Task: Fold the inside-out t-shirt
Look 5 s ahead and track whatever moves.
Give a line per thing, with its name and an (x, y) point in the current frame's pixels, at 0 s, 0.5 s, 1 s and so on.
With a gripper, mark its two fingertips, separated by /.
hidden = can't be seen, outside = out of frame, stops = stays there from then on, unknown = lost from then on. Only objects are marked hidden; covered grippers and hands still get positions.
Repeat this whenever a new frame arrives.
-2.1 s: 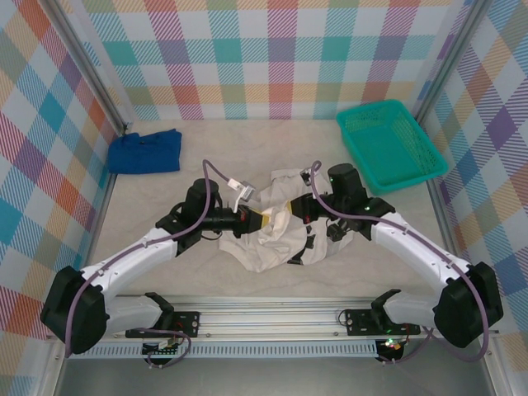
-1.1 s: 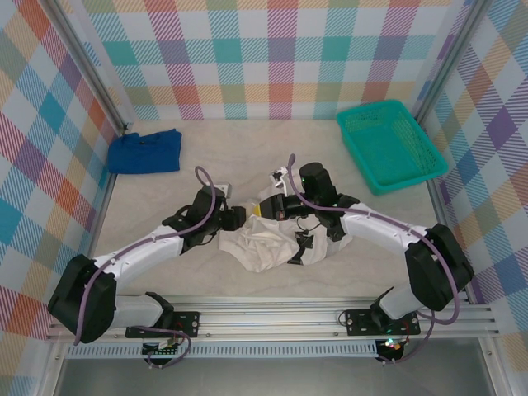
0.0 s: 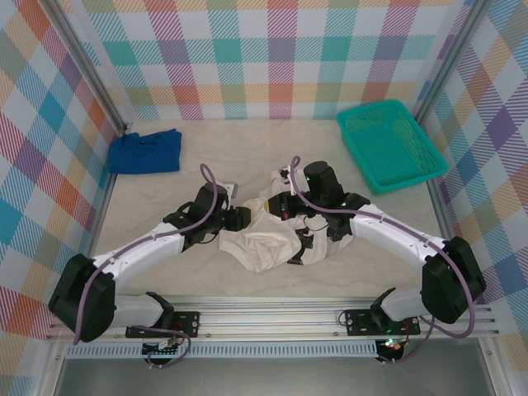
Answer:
robot's left gripper: (234, 213)/(247, 214) (247, 208)/(247, 208) (247, 217)/(247, 217) (240, 221)/(243, 221) (237, 220)/(246, 221) (244, 225)/(252, 226) (263, 224)/(263, 224) (250, 224)/(256, 231) (250, 227)/(262, 232) (280, 248)/(282, 250) (271, 239)/(280, 246)
robot's right gripper: (265, 206)/(265, 206) (278, 200)/(278, 200) (295, 190)/(295, 190) (277, 201)/(277, 201) (278, 201)/(278, 201) (278, 201)/(278, 201) (281, 201)/(281, 201) (291, 193)/(291, 193) (286, 197)/(286, 197) (293, 204)/(293, 204) (304, 224)/(304, 224)

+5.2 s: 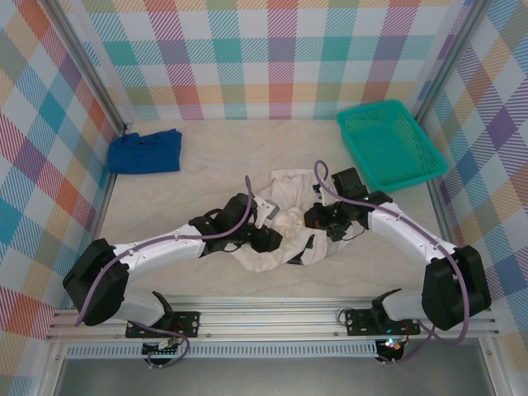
white printed t-shirt: (290, 225) (290, 225) (290, 225) (290, 225) (290, 224) (290, 224) (290, 224) (288, 224) (285, 223) (283, 221) (276, 219)
robot's left gripper: (270, 232)/(280, 239) (276, 227)/(282, 230) (282, 224)/(289, 228) (285, 222)/(285, 222) (264, 220)/(264, 220) (246, 224)/(246, 224) (242, 224)/(255, 223) (246, 226)/(257, 224) (253, 223)/(254, 223) (226, 192)/(226, 192) (176, 164)/(176, 164)
robot's right gripper: (304, 223)/(304, 223) (312, 216)/(312, 216) (312, 217)/(312, 217) (311, 216)/(311, 216) (304, 202)/(304, 202) (285, 192)/(285, 192) (285, 192)/(285, 192) (285, 192)/(285, 192) (285, 191)/(285, 191) (261, 166)/(265, 167) (303, 189)/(316, 188)

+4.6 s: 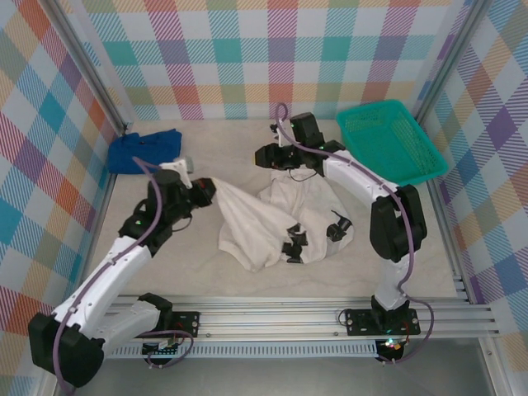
white printed t-shirt: (282, 221) (274, 218) (267, 216) (259, 213) (239, 151) (241, 161) (246, 180) (249, 193) (252, 189) (255, 194) (255, 194)
robot's left gripper: (212, 182)/(212, 182) (173, 163)/(173, 163) (175, 166)/(176, 166) (173, 158)/(173, 158) (132, 99)/(132, 99) (180, 199)/(180, 199) (180, 195)/(180, 195) (178, 195)/(178, 195) (164, 188)/(164, 188) (167, 188)/(168, 188) (169, 188)/(169, 187)
robot's right gripper: (255, 160)/(262, 161) (309, 198)/(323, 198) (283, 182)/(296, 181) (295, 171)/(295, 171) (337, 128)/(337, 128) (326, 221)/(339, 224) (312, 219)/(325, 216) (327, 213)/(327, 212) (340, 197)/(349, 197) (321, 154)/(334, 154) (344, 137)/(356, 139)

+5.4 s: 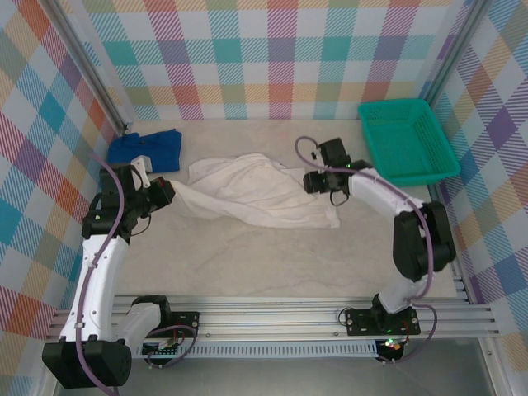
white printed t-shirt: (255, 194) (255, 194) (254, 192) (249, 189) (237, 192) (237, 196) (236, 200) (236, 200) (236, 200) (236, 194) (236, 164)
robot's left gripper: (170, 187)/(170, 187) (172, 186)/(172, 186) (170, 186)/(170, 186) (156, 178)/(156, 178) (128, 174)/(128, 174) (148, 178)/(148, 178) (152, 176)/(152, 176) (153, 176)/(153, 176) (153, 176)/(153, 176) (153, 176)/(153, 176) (123, 138)/(123, 138)
robot's right gripper: (311, 184)/(325, 182) (319, 205)/(333, 201) (339, 198)/(339, 198) (346, 179)/(346, 179) (350, 187)/(350, 187) (324, 195)/(329, 197) (315, 214)/(326, 215) (318, 219)/(327, 219) (321, 214)/(325, 214) (323, 218)/(323, 218) (366, 129)/(366, 129)

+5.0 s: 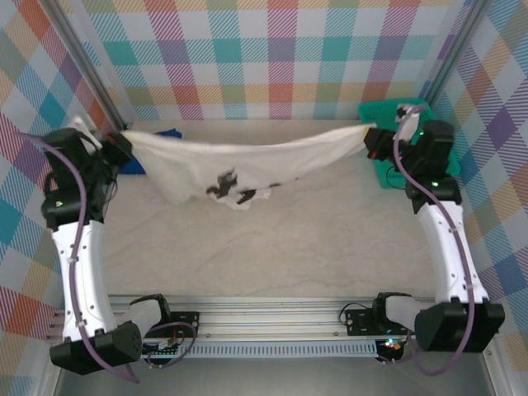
white printed t-shirt: (236, 164) (238, 174) (240, 184) (220, 144) (213, 176) (233, 206) (257, 202) (257, 203) (257, 204) (266, 201) (265, 200)
robot's left gripper: (124, 140)/(124, 140) (1, 92)/(1, 92) (53, 64)/(53, 64) (43, 40)/(43, 40) outside (84, 44)/(84, 43) (173, 111)/(186, 106) (189, 148)/(204, 139) (190, 224)/(206, 215) (193, 223)/(209, 215) (186, 206)/(203, 198)
robot's right gripper: (365, 131)/(365, 131) (418, 122)/(418, 122) (403, 120)/(403, 120) (399, 100)/(399, 100) (429, 134)/(429, 134) (390, 104)/(390, 104) (329, 115)/(337, 116) (321, 180)/(334, 182) (315, 214)/(325, 220) (338, 207)/(346, 213) (331, 201)/(342, 207)

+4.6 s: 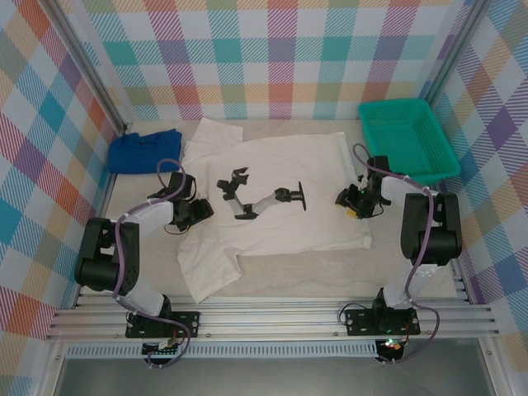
white printed t-shirt: (267, 200) (265, 200) (263, 200) (264, 199) (266, 196) (264, 192) stops
robot's left gripper: (191, 222)/(207, 213) (183, 203)/(200, 194) (177, 219)/(195, 210) (204, 203)/(220, 196) (187, 203)/(202, 193) (199, 186)/(214, 178) (200, 184)/(215, 175) (201, 190)/(216, 180) (200, 196)/(216, 186) (198, 198)/(214, 188) (196, 201)/(213, 192)
robot's right gripper: (338, 205)/(347, 212) (332, 202)/(343, 208) (335, 214)/(348, 220) (326, 217)/(336, 223) (337, 214)/(344, 219) (338, 214)/(345, 220) (340, 204)/(349, 211) (364, 226)/(375, 234) (359, 226)/(371, 233) (355, 235)/(367, 240) (359, 240)/(364, 242)

